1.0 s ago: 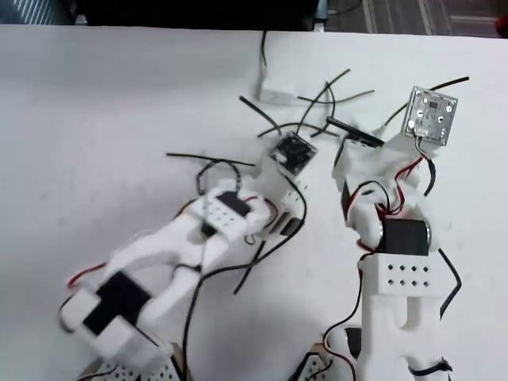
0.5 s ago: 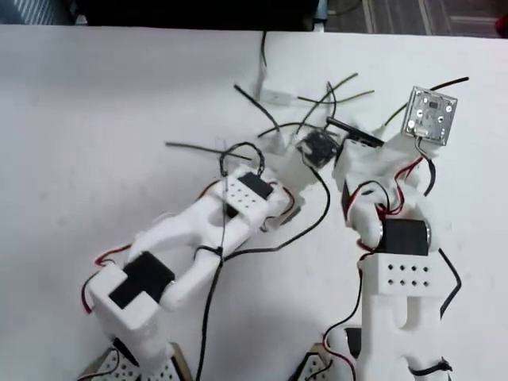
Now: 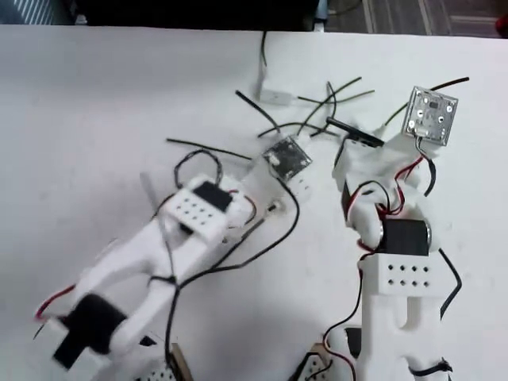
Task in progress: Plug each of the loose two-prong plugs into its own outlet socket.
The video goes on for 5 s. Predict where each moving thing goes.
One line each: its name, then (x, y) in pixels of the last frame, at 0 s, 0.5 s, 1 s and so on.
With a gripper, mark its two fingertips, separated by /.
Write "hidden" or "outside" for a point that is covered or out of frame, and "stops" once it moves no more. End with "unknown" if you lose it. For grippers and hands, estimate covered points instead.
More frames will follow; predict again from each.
white outlet socket with thick black cord: (294, 193) (293, 193) (293, 194) hidden hidden (235, 219) stops
left gripper: (284, 207)/(271, 191) (292, 206)/(276, 190) (300, 206)/(281, 188) (284, 208)/(264, 192) (261, 211)/(242, 196) (236, 224)/(211, 201) (201, 221)/(169, 208) (166, 212)/(129, 212) (156, 207)/(120, 210) stops
right gripper: (364, 148)/(382, 155) (364, 148)/(382, 155) (364, 148)/(382, 155) (363, 149)/(381, 155) (363, 149)/(381, 155) (360, 150)/(378, 156) (316, 175)/(334, 174) (263, 207)/(279, 196) (240, 216)/(254, 202) stops

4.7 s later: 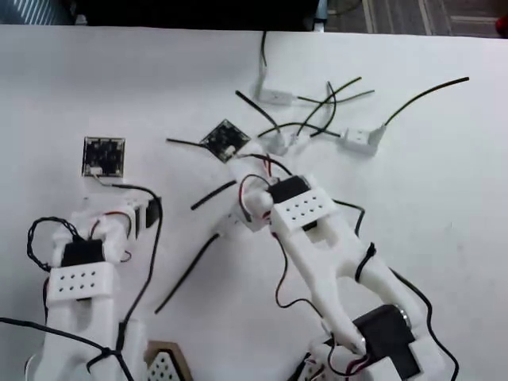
left gripper: (156, 209)/(120, 210) (156, 209)/(120, 210) (154, 208)/(118, 211) (152, 207)/(116, 211) (152, 207)/(115, 211) (152, 208)/(112, 214) (157, 220)/(118, 225) (163, 234)/(126, 239) (165, 244)/(129, 247) (166, 253)/(130, 252) (167, 258)/(131, 256)
right gripper: (240, 212)/(254, 198) (241, 213)/(255, 200) (241, 214)/(256, 201) (241, 214)/(256, 201) (242, 221)/(260, 202) (272, 228)/(299, 209) (293, 241)/(320, 228) (310, 256)/(334, 249) (314, 261)/(336, 255) (314, 264)/(335, 257) (314, 266)/(335, 258)

